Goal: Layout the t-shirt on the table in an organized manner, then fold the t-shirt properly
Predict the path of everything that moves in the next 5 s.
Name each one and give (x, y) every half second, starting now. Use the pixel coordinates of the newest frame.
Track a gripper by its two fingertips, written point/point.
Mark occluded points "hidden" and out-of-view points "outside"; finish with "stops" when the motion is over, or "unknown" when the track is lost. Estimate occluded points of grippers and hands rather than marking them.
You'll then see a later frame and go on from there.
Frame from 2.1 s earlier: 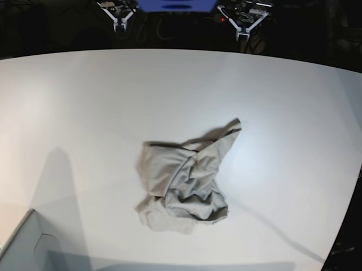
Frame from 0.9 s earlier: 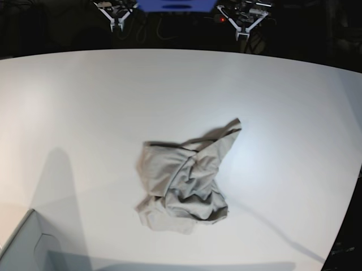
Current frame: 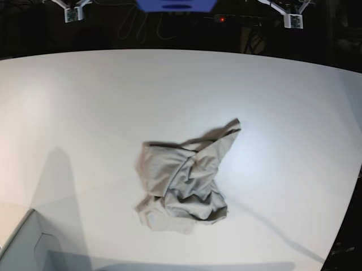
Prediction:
grey t-shirt: (184, 181) (184, 181) (184, 181) (185, 181) (187, 179) (190, 178) (231, 160) (250, 151) (249, 150) (249, 150) (240, 146)
robot's left gripper: (275, 24)/(275, 24) (295, 91)/(287, 91) (275, 131)/(263, 133) (248, 122)/(223, 124) (249, 127)/(226, 130) (244, 132)/(243, 132) (340, 127)/(339, 127) (341, 115)/(341, 115) (328, 105)/(327, 105) (324, 100)/(323, 101) (324, 101)/(323, 102)
robot's right gripper: (86, 15)/(85, 15) (80, 100)/(79, 100) (105, 127)/(86, 128) (115, 113)/(94, 115) (114, 114)/(93, 116) (113, 114)/(92, 116) (122, 113)/(101, 116) (173, 124)/(150, 132) (242, 157)/(219, 172) (250, 152)/(231, 168) (224, 140)/(220, 143)

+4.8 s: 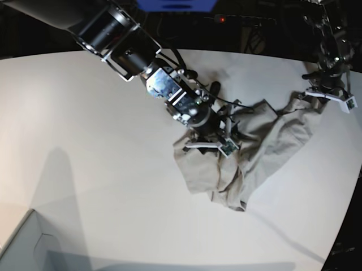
grey t-shirt: (248, 148) (225, 140) (200, 134) (200, 134) (197, 142) (194, 153) (191, 163) (197, 206) (220, 204) (167, 195) (108, 190)
robot's left gripper: (324, 99)/(323, 100) (318, 99)/(317, 99) (279, 99)/(278, 100) (279, 97)/(278, 98) (278, 90)/(277, 90) (275, 103)/(274, 103) (267, 161)/(266, 161) (308, 240)/(307, 240) (339, 198)/(338, 199) (183, 166)/(181, 166) (151, 133)/(122, 121)
robot's right gripper: (234, 138)/(220, 149) (187, 142)/(186, 142) (162, 124)/(149, 130) (186, 146)/(163, 155) (203, 143)/(182, 152) (171, 181)/(168, 181) (143, 244)/(140, 244) outside outside outside (17, 263)/(15, 263)

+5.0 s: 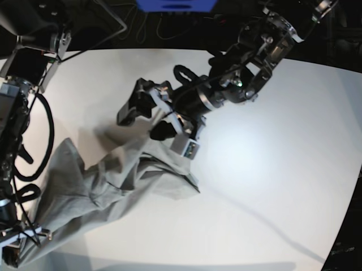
grey t-shirt: (105, 189) (96, 180) (92, 172) (96, 169) (106, 165) (113, 161) (113, 161) (128, 170) (170, 192) (178, 155) (180, 152)
robot's left gripper: (154, 134)/(124, 121) (159, 132)/(131, 131) (169, 137)/(143, 140) (182, 144)/(182, 144) (259, 188)/(259, 188) (260, 164)/(251, 168) (208, 152)/(191, 157) (212, 158)/(211, 159) (299, 194)/(298, 195) (280, 123)/(275, 127) (318, 127)/(309, 137)
robot's right gripper: (16, 264)/(13, 263) (4, 246)/(1, 245) (5, 239)/(3, 239) (9, 229)/(6, 228) (11, 225)/(9, 224) (27, 205)/(25, 205) (27, 204)/(24, 203) (28, 200)/(25, 199) (39, 207)/(36, 207) (54, 176)/(52, 176) (65, 169)/(61, 170)

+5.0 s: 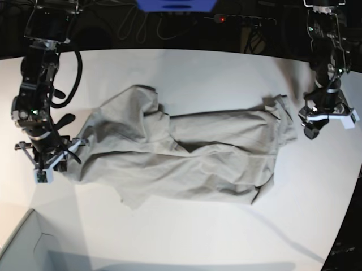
robot's left gripper: (318, 127)/(309, 137) (296, 135)/(286, 145) (291, 140)/(290, 141) (301, 154)/(301, 155) (299, 147)/(298, 148) (300, 134)/(295, 138) (302, 132)/(292, 139) (308, 131)/(298, 138) (307, 122)/(298, 129) (296, 130)/(295, 130) (298, 135)/(297, 135)
robot's right gripper: (65, 169)/(61, 170) (66, 169)/(61, 169) (67, 164)/(61, 165) (67, 145)/(44, 146) (102, 105)/(79, 109) (101, 106)/(79, 110) (101, 106)/(79, 110) (101, 107)/(78, 111) (101, 107)/(79, 111) (101, 107)/(79, 110) (105, 105)/(83, 109)

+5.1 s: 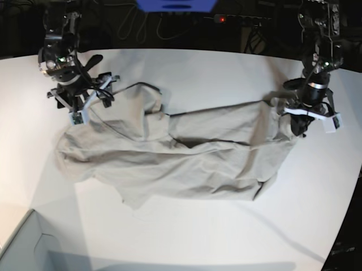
grey t-shirt: (174, 150) (175, 150) (174, 147) (169, 139) (169, 139) (169, 139) (169, 141) (175, 152) (187, 204) (151, 250) (156, 230)
robot's left gripper: (298, 133)/(297, 133) (309, 129)/(308, 129) (308, 124)/(308, 124) (317, 126)/(316, 126) (316, 125)/(316, 125) (315, 124)/(314, 124) (315, 123)/(314, 123) (320, 160)/(320, 160) outside outside outside
robot's right gripper: (109, 105)/(87, 109) (118, 110)/(97, 114) (104, 114)/(99, 115) (74, 112)/(73, 113) (76, 106)/(73, 107) (85, 99)/(66, 103) (86, 104)/(81, 105) (72, 137)/(70, 137) (55, 240)/(54, 240) outside outside

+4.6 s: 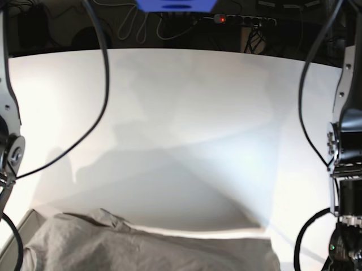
grey t-shirt: (148, 257) (157, 226) (164, 193) (166, 173) (166, 170) (166, 170) (166, 170) (165, 168) (166, 166) stops
robot's left gripper: outside outside (299, 169)/(299, 169) (303, 135)/(303, 135) (303, 136)/(303, 136) (300, 135)/(300, 136) (301, 135)/(300, 135) (302, 133)/(300, 134) (322, 126)/(306, 134) (300, 94)/(286, 103) (299, 93)/(286, 103)
robot's right gripper: outside outside (63, 150)/(61, 150) (69, 121)/(68, 122) (50, 136)/(33, 137) (72, 94)/(53, 98) (76, 97)/(60, 99) (62, 89)/(61, 89) (54, 89)/(53, 89) stops

